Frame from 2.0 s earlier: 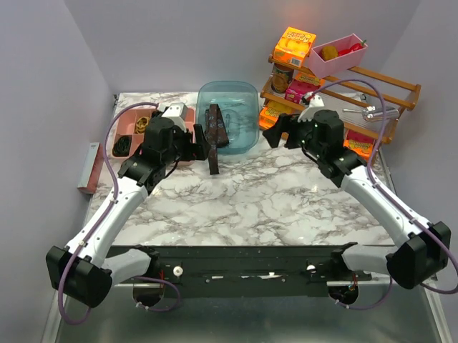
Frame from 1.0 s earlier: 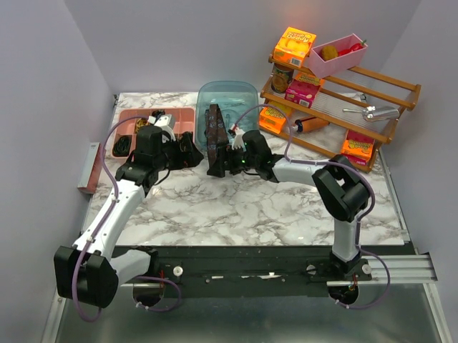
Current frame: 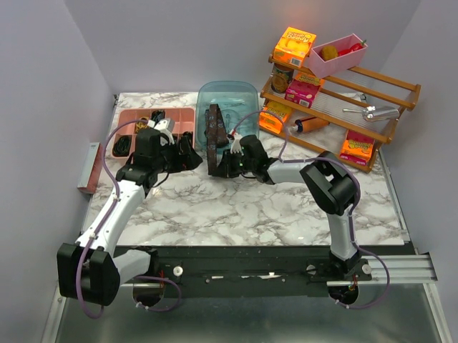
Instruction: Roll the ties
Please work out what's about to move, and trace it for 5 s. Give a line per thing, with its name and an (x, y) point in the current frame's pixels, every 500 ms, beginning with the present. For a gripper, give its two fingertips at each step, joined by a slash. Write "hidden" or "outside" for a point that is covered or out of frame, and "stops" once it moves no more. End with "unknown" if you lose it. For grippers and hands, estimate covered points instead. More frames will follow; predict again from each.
dark brown floral tie: (215, 134) (215, 133) (215, 134) (215, 135) (214, 136) (214, 137) (213, 135) (212, 134) (209, 145) (208, 167) (208, 177)
robot's left gripper: (181, 162)/(201, 159) (194, 165)/(210, 163) (203, 168)/(215, 163) (206, 164)/(213, 161) (210, 161)/(210, 161) (210, 160)/(210, 160) (207, 144)/(207, 144) (201, 129)/(201, 129) (195, 161)/(195, 161) (191, 191)/(191, 191) (192, 206)/(192, 206)
robot's right gripper: (213, 175)/(214, 174) (213, 173)/(213, 173) (213, 175)/(213, 175) (209, 171)/(209, 171) (207, 171)/(210, 172) (217, 155)/(222, 160) (216, 153)/(226, 158) (237, 145)/(250, 150) (247, 169)/(259, 172) (240, 169)/(251, 174) (225, 159)/(235, 168)

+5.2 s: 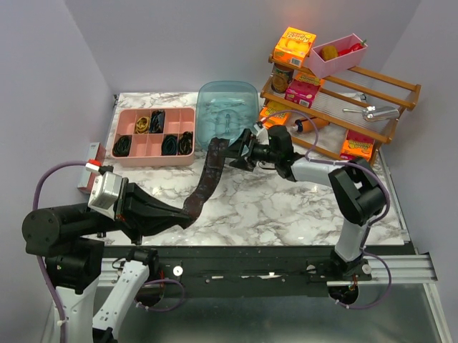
dark brown floral tie: (208, 181) (208, 184) (208, 186) (212, 184) (233, 185) (258, 194) (280, 205) (288, 207) (292, 205) (293, 201) (293, 199)
robot's left gripper: (190, 214)/(190, 214) (190, 218)/(190, 218) (188, 226)/(188, 226) (188, 225)/(188, 225) (197, 195)/(197, 195) (205, 175)/(205, 175) (224, 182)/(224, 182) (231, 185)/(231, 185) (228, 188)/(228, 188) (226, 192)/(226, 192) (220, 193)/(220, 193)
robot's right gripper: (220, 154)/(229, 164) (211, 152)/(220, 162) (211, 161)/(211, 161) (214, 158)/(214, 158) (231, 162)/(231, 162) (273, 170)/(273, 170) (309, 173)/(309, 173) (332, 177)/(332, 177) (336, 185)/(337, 191) (333, 178)/(339, 196) (324, 185)/(329, 203)

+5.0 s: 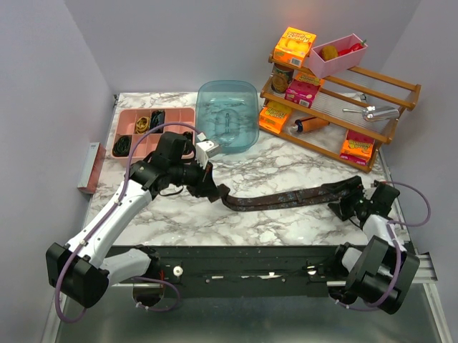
dark brown floral tie: (293, 199) (291, 197) (289, 197) (286, 198) (283, 198) (277, 197) (273, 197) stops
robot's left gripper: (220, 193)/(220, 193) (217, 191)/(217, 191) (210, 194)/(210, 194) (201, 201)/(201, 201) (193, 203)/(193, 203) (181, 198)/(187, 200) (164, 181)/(186, 188) (183, 175)/(206, 179) (218, 200)/(218, 200) (229, 212)/(229, 212) (232, 211)/(232, 211)
robot's right gripper: (324, 185)/(329, 203) (320, 185)/(325, 202) (304, 172)/(315, 183) (266, 177)/(284, 180) (259, 184)/(278, 183) (259, 185)/(278, 184) (259, 186)/(279, 185) (246, 189)/(265, 181) (233, 182)/(252, 174) (239, 182)/(240, 181) (238, 187)/(238, 187)

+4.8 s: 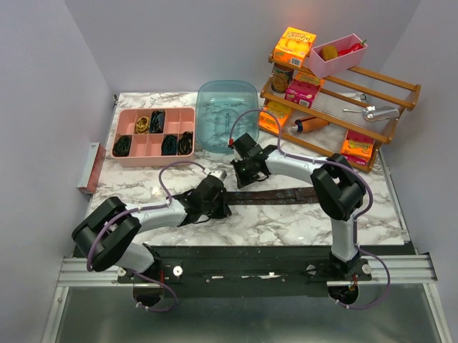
robot's left gripper: (231, 212)/(231, 212) (234, 208)/(234, 208) (237, 205)/(237, 205) (239, 205)/(239, 205) (235, 208)/(235, 208) (218, 201)/(234, 201) (188, 191)/(205, 184) (162, 196)/(176, 184) (165, 200)/(176, 190) (170, 203)/(177, 195) (174, 201)/(179, 197)
robot's right gripper: (239, 187)/(239, 187) (238, 189)/(238, 189) (239, 192)/(239, 192) (241, 195)/(241, 195) (246, 193)/(246, 193) (247, 183)/(247, 183) (236, 189)/(236, 189) (230, 197)/(230, 197) (232, 201)/(232, 201) (234, 202)/(234, 202) (235, 203)/(235, 203)

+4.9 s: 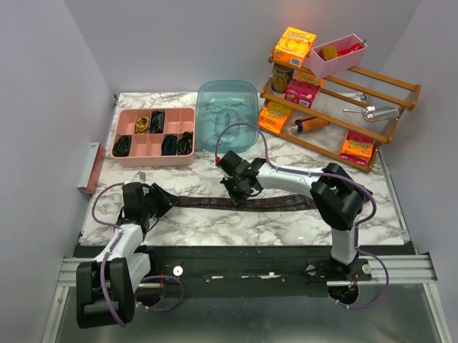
robot's left gripper: (174, 201)/(178, 197) (178, 198)/(178, 198) (181, 195)/(181, 195) (183, 194)/(183, 194) (189, 193)/(189, 193) (189, 193)/(189, 193) (189, 192)/(189, 192) (187, 192)/(187, 192) (188, 190)/(188, 190) (195, 193)/(195, 193) (194, 193)/(194, 193)
robot's right gripper: (235, 203)/(235, 203) (230, 199)/(230, 199) (207, 190)/(207, 190) (198, 199)/(198, 199) (193, 199)/(193, 199) (195, 202)/(195, 202) stops

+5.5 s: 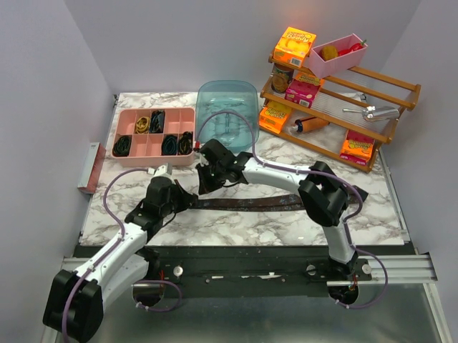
robot's left gripper: (194, 197)/(194, 197) (199, 198)/(199, 198) (199, 200)/(202, 199) (202, 201)/(202, 201) (203, 200)/(203, 200) (197, 200)/(203, 197) (183, 203)/(194, 198) (182, 201)/(190, 196) (190, 200)/(190, 199) (193, 196)/(193, 196) (196, 193)/(196, 193)
robot's right gripper: (200, 193)/(200, 193) (211, 194)/(211, 194) (211, 193)/(211, 193) (210, 195)/(210, 195) (207, 202)/(207, 202) (205, 201)/(205, 201) (204, 201)/(204, 201) stops

